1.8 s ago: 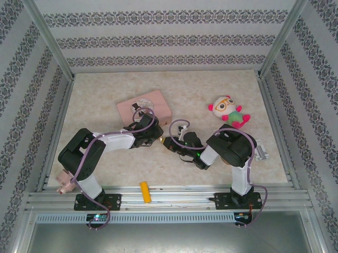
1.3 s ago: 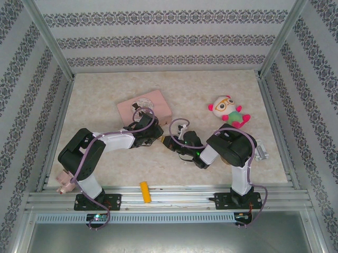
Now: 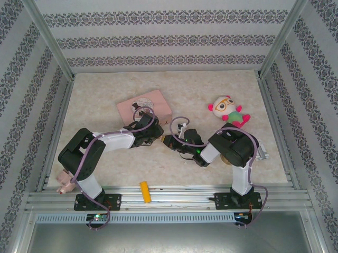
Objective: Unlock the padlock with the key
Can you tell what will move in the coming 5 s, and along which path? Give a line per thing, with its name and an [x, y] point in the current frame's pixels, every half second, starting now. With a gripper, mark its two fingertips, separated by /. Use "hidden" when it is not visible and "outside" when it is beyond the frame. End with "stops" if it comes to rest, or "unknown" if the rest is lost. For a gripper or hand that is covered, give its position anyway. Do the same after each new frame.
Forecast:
robot's left gripper: [158, 134]/[161, 132] [160, 134]/[163, 132] [161, 138]/[164, 135] [161, 139]/[164, 137] [161, 139]/[164, 137] [161, 140]/[165, 137] [161, 140]/[165, 137] [160, 140]/[165, 136] [157, 139]/[167, 131] [150, 138]/[159, 133] [155, 136]/[160, 132]
robot's right gripper: [163, 138]/[163, 138] [165, 139]/[165, 139] [170, 137]/[172, 139] [169, 137]/[173, 138] [166, 139]/[169, 140] [163, 143]/[166, 144] [164, 140]/[166, 141] [163, 140]/[164, 140] [163, 139]/[163, 139] [164, 136]/[164, 136] [164, 136]/[164, 136]

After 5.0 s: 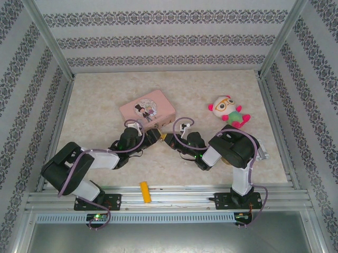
pink tin box: [148, 113] [148, 112] [146, 111] [145, 111] [144, 112] [144, 113] [144, 115] [142, 116] stops
small brass padlock: [160, 135] [160, 134] [159, 132] [157, 133] [156, 134] [154, 136] [152, 139] [148, 140] [146, 141] [146, 140] hidden
small key: [162, 140] [161, 139] [161, 137] [158, 138] [157, 138] [155, 141] [152, 144] [149, 145] [147, 145] [148, 145] hidden
robot's left gripper: [154, 136]/[160, 132] [158, 134]/[161, 131] [157, 132]/[160, 130] [155, 133]/[158, 131] [154, 134]/[157, 132] [153, 136]/[154, 135] [151, 138]/[152, 137] [146, 140]/[147, 140] stops
robot's right gripper: [164, 136]/[164, 136] [163, 134]/[163, 135] [162, 133]/[162, 133] [159, 134]/[159, 134] [157, 135]/[157, 136] [156, 138]/[156, 138] [158, 139]/[160, 140] [160, 141]/[162, 142] [159, 147]/[162, 146] [151, 151]/[155, 148] [148, 149]/[151, 147]

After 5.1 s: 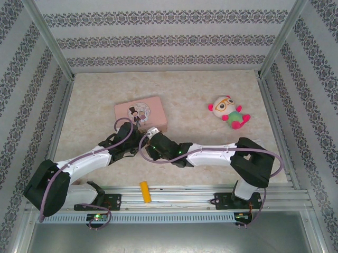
pink tin box: [141, 116] [141, 116] [141, 115] [140, 114] [140, 114] [140, 114] [139, 112] [138, 109] [138, 109] [138, 109] [143, 113]
small brass padlock: hidden hidden hidden [147, 137] [147, 137] [148, 137] [149, 135] [150, 133] [150, 132] [150, 132] [154, 138]
small key: hidden hidden hidden [148, 142] [149, 143] [149, 142] [151, 140] [152, 137] [152, 137] [153, 137] [155, 143]
robot's left gripper: [146, 140]/[147, 139] [146, 140]/[147, 139] [146, 139]/[146, 138] [146, 138]/[147, 137] [147, 137]/[147, 136] [147, 136]/[148, 136] [147, 140]/[153, 133] [144, 139]/[153, 129] [149, 132]/[152, 129] [150, 131]/[151, 130] [153, 139]/[154, 138]
robot's right gripper: [148, 147]/[151, 145] [147, 147]/[150, 145] [148, 144]/[148, 144] [148, 143]/[148, 143] [149, 142]/[149, 142] [150, 142]/[150, 142] [155, 136]/[155, 136] [153, 135]/[153, 135] [152, 135]/[153, 135] [153, 136]/[154, 137] [160, 135]/[163, 137]

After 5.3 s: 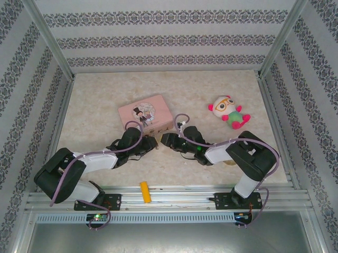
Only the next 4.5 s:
robot's left gripper: [156, 143]/[157, 142] [152, 146]/[158, 143] [139, 138]/[153, 131] [119, 125]/[135, 117] [116, 120]/[133, 113] [116, 120]/[133, 113] [114, 115]/[131, 109] [116, 121]/[134, 115] [120, 131]/[137, 125] [122, 134]/[139, 127]
robot's right gripper: [160, 138]/[164, 141] [158, 138]/[163, 140] [159, 143]/[165, 144] [158, 143]/[166, 142] [157, 144]/[165, 142] [157, 144]/[163, 143] [158, 144]/[162, 143] [157, 144]/[161, 144] stops

